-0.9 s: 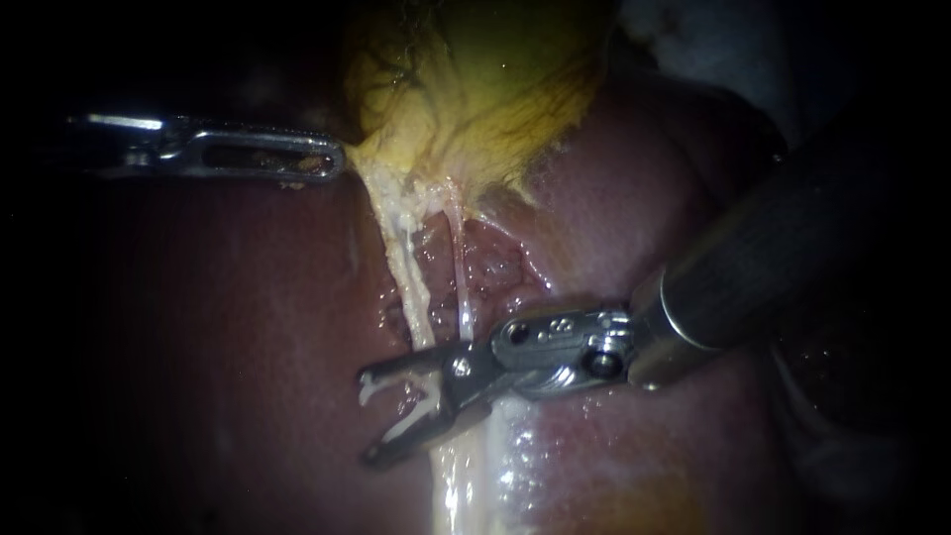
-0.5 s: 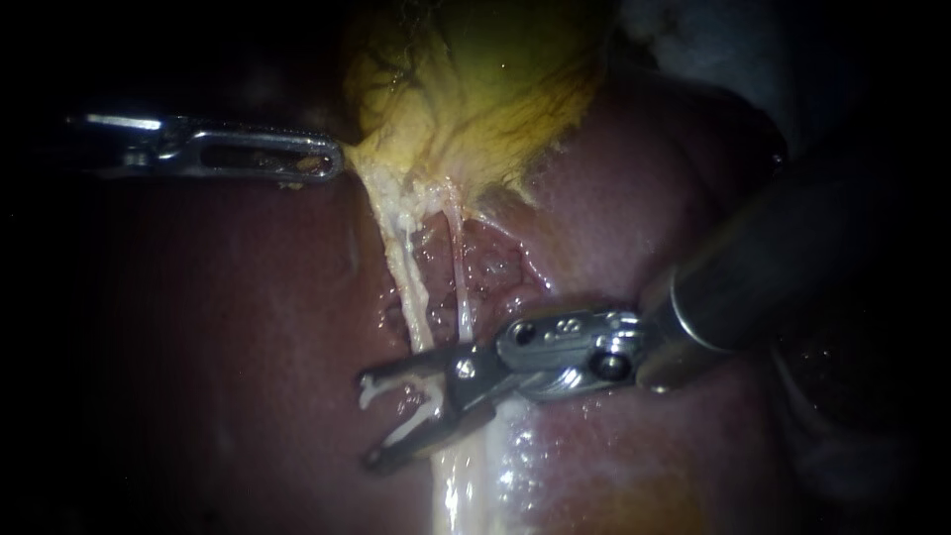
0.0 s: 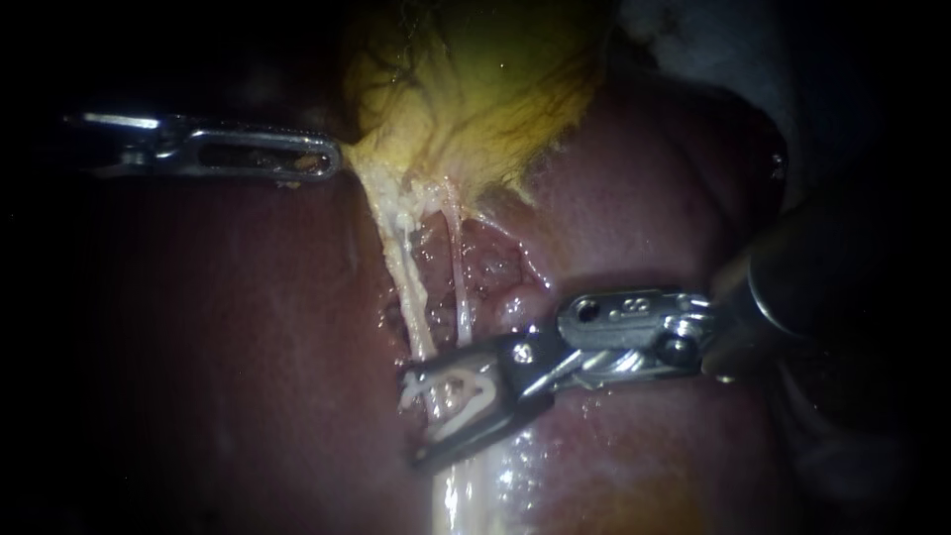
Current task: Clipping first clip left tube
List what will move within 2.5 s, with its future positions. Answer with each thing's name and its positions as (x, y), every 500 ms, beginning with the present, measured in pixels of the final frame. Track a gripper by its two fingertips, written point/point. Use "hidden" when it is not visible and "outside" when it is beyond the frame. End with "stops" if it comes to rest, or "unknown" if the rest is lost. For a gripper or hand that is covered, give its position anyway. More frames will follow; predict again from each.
white surgical clip: (450, 401) (471, 380) (476, 367) (459, 357) (444, 401) (432, 412)
right gripper: (400, 372)/(419, 468) (423, 356)/(442, 436) (429, 347)/(448, 417) (412, 342)/(429, 407) (392, 392)/(438, 459) (379, 404)/(415, 462)

